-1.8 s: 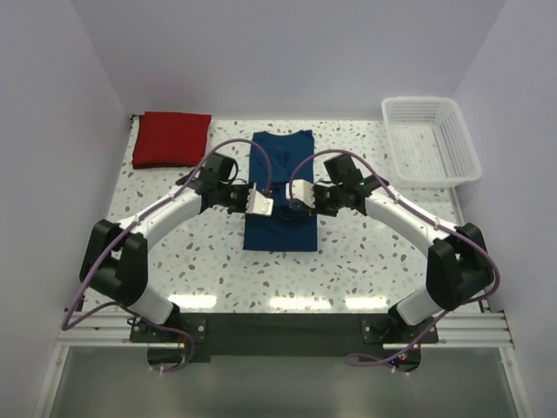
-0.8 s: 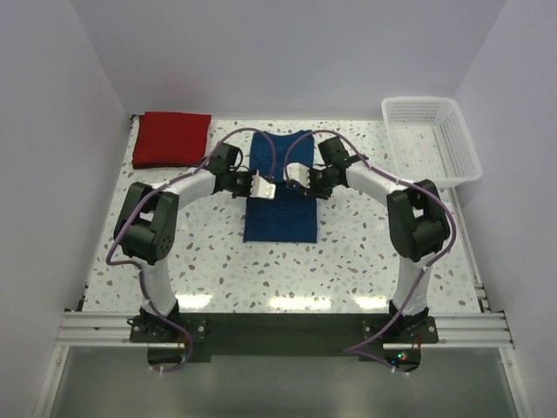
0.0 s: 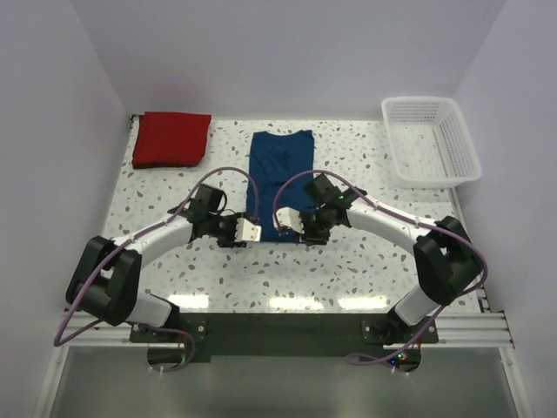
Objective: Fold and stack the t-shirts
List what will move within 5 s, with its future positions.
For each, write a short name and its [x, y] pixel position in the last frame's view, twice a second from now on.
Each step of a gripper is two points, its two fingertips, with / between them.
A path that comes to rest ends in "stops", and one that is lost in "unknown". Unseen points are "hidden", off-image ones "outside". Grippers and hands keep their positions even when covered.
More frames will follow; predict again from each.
blue printed t-shirt: [281, 186] [281, 186] [281, 185] [281, 176] [289, 210] [289, 223] [284, 226] [279, 251] stops
robot's left gripper: [248, 229]/[246, 242] [251, 236]/[250, 246] [250, 238]/[250, 238] [252, 206]/[252, 206] [246, 243]/[246, 243] [256, 201]/[256, 201] [257, 202]/[257, 202] [247, 233]/[247, 236] [273, 225]/[270, 236] [282, 229]/[278, 240] [280, 239]/[280, 239]
robot's right gripper: [307, 244]/[306, 236] [310, 246]/[309, 239] [310, 238]/[310, 238] [312, 212]/[312, 212] [327, 242]/[327, 242] [329, 210]/[329, 210] [322, 213]/[322, 213] [318, 243]/[318, 240] [300, 215]/[301, 214] [285, 221]/[286, 220] [283, 224]/[284, 224]

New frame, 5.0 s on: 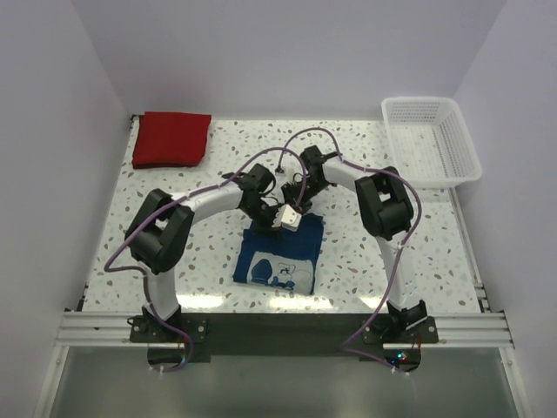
blue printed t-shirt: [279, 253] [281, 250] [282, 246] [282, 246] [282, 246] [282, 246] [282, 246] [282, 246] [282, 246] [283, 245] [286, 239]
robot's left gripper: [280, 238]/[280, 238] [286, 222]/[286, 222] [289, 210]/[289, 210] [285, 204]/[283, 211] [264, 192]/[264, 203] [258, 193]/[259, 203] [260, 199]/[261, 208] [262, 206]/[262, 207] [261, 202]/[261, 210] [260, 211]/[260, 212] [259, 204]/[259, 204]
robot's right gripper: [283, 224]/[284, 224] [282, 226]/[283, 226] [282, 228]/[282, 228] [282, 228]/[283, 228] [287, 209]/[290, 207] [310, 218]/[314, 213] [312, 222]/[316, 216] [317, 222]/[317, 221] [318, 220]/[318, 220] [320, 217]/[320, 217] [328, 215]/[328, 215]

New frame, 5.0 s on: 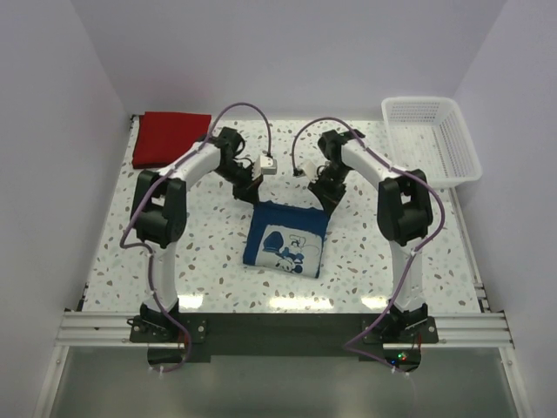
blue printed t-shirt: [286, 239] [286, 226] [286, 216] [285, 216] [285, 216] [285, 216] [285, 215] [288, 211] stops
robot's left gripper: [259, 204]/[259, 204] [260, 194]/[260, 194] [254, 178]/[258, 186] [263, 190]/[273, 205] [274, 236]/[284, 235] [258, 234]/[266, 232] [273, 185]/[282, 185] [268, 186]/[277, 183] [202, 129]/[226, 142] [188, 198]/[208, 199] [196, 208]/[215, 207]
robot's right gripper: [328, 215]/[328, 215] [326, 203]/[326, 203] [321, 195]/[327, 189] [297, 193]/[313, 188] [285, 233]/[300, 243] [297, 228]/[310, 239] [287, 183]/[300, 189] [297, 183]/[309, 189] [287, 188]/[304, 173] [267, 246]/[274, 227] [262, 248]/[265, 236]

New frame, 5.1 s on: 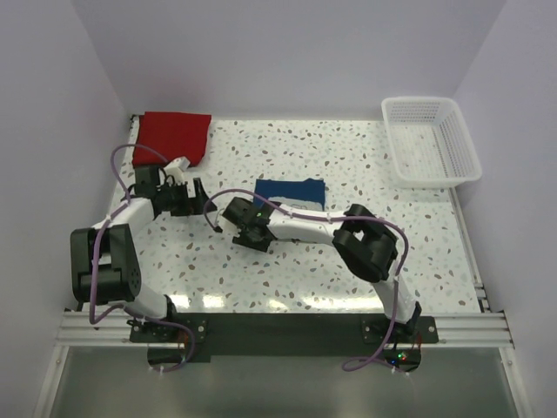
blue printed t-shirt: [288, 211] [288, 211] [288, 209] [285, 207] [280, 204] [256, 176] [232, 147] [214, 126] [209, 119] [201, 119] [183, 124]
robot's left gripper: [197, 209]/[216, 208] [218, 220]/[235, 215] [249, 220]/[260, 209] [259, 216]/[266, 205] [263, 207]/[264, 207] [250, 146]/[252, 147] [223, 116]/[224, 116] [202, 112]/[204, 113] [200, 109]/[201, 110] [189, 109]/[191, 110] [158, 121]/[160, 122]
robot's right gripper: [262, 245]/[264, 236] [265, 234]/[265, 234] [263, 229]/[263, 229] [257, 224]/[257, 224] [258, 219]/[258, 218] [299, 181]/[320, 166] [299, 191]/[319, 176] [299, 192]/[319, 177] [299, 195]/[319, 179] [298, 197]/[318, 182] [298, 201]/[317, 186]

